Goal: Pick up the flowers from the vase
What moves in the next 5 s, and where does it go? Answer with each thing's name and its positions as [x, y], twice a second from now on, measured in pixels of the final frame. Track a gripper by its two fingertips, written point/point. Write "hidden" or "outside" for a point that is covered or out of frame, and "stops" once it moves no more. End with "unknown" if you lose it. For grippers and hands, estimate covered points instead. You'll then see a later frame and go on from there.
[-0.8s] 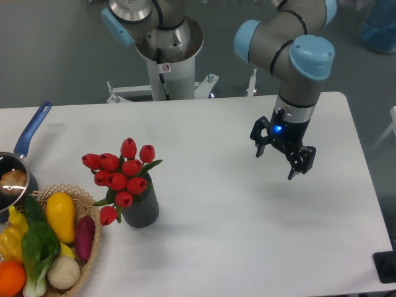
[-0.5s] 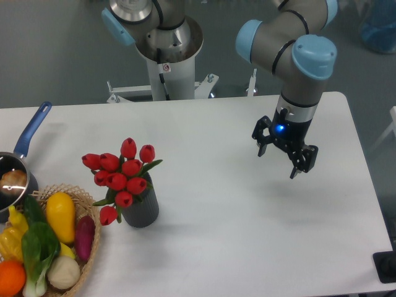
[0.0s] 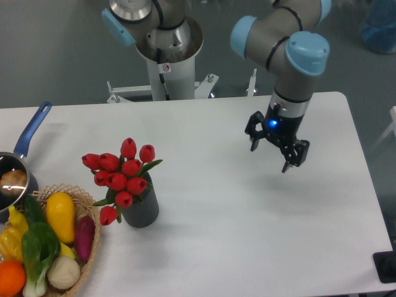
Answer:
red tulip bouquet: [122, 178] [122, 178] [122, 178] [122, 178] [119, 180] [118, 182] [124, 185] [120, 175] [116, 158] [130, 127] [172, 104]
gripper: [285, 171]/[256, 151] [255, 164]/[227, 144] [214, 172]/[188, 150] [174, 180]/[150, 154] [145, 186]/[120, 158] [133, 186]/[123, 174] [136, 180]/[135, 179] [132, 173]/[131, 172] [125, 156]/[123, 154] [139, 130]/[137, 128] [182, 93]/[179, 91]

